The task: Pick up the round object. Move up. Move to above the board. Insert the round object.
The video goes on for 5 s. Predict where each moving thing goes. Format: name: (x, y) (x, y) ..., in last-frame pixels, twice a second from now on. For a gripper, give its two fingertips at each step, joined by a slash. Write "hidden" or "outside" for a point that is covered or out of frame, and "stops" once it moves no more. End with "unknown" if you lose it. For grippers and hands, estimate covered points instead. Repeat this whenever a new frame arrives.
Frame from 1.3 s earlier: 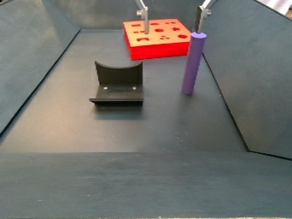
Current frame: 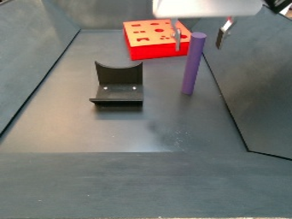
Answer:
purple cylinder: (193, 64) (195, 63) (194, 62) (193, 61) (196, 47) (203, 28) (210, 12) (210, 0) hidden hidden hidden
gripper: (179, 48)/(215, 47) (185, 52)/(207, 51) (188, 51)/(203, 51) (187, 50)/(202, 50) (189, 33)/(206, 33) (194, 15)/(212, 14) outside outside outside outside outside

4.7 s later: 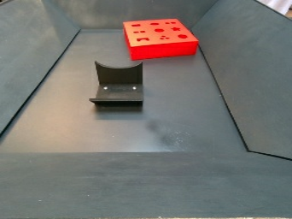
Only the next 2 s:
purple cylinder: hidden (163, 0) (162, 3) (160, 7) (158, 10)

